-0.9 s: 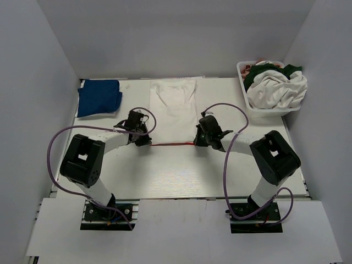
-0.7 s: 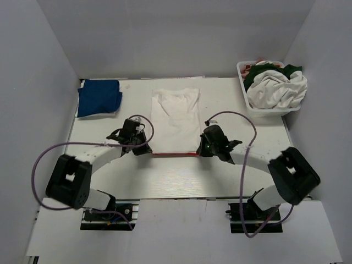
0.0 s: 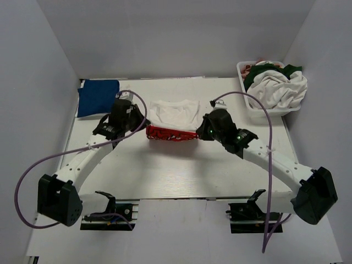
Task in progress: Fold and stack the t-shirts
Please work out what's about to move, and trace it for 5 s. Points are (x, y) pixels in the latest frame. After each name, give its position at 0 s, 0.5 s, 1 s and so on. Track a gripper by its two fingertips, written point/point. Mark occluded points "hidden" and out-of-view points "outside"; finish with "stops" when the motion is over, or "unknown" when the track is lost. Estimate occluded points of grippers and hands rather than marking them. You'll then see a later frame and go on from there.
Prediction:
white t-shirt with red Coca-Cola print: (173, 120) (173, 118) (173, 113) (173, 112) (174, 111) (175, 110) (175, 110) (175, 110) (175, 110) (153, 108) (130, 99)
robot's left gripper: (149, 122)/(149, 122) (148, 101)/(148, 101) (151, 96)/(151, 96) (145, 93)/(159, 87) (156, 107)/(168, 102) (156, 103)/(168, 98) (147, 105)/(162, 101) (151, 111)/(163, 110) (159, 108)/(159, 108) (135, 92)/(135, 93) (119, 79)/(119, 79)
robot's right gripper: (197, 130)/(197, 130) (197, 104)/(197, 104) (194, 96)/(197, 97) (187, 96)/(201, 97) (178, 117)/(187, 120) (181, 115)/(191, 117) (190, 111)/(202, 111) (199, 122)/(213, 122) (207, 124)/(222, 125) (210, 125)/(226, 126) (210, 127)/(226, 128)

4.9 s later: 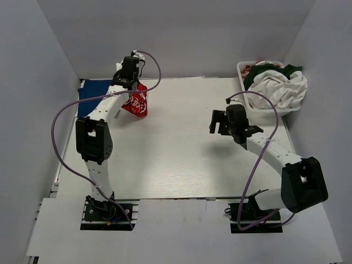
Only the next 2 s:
white t-shirt with red Coca-Cola print: (133, 100) (120, 95) (107, 90) (103, 93) (104, 93)
robot's left gripper: (121, 80)/(121, 80) (108, 72)/(108, 72) (94, 70)/(94, 70) (82, 77)/(93, 81) (82, 76)/(99, 76)

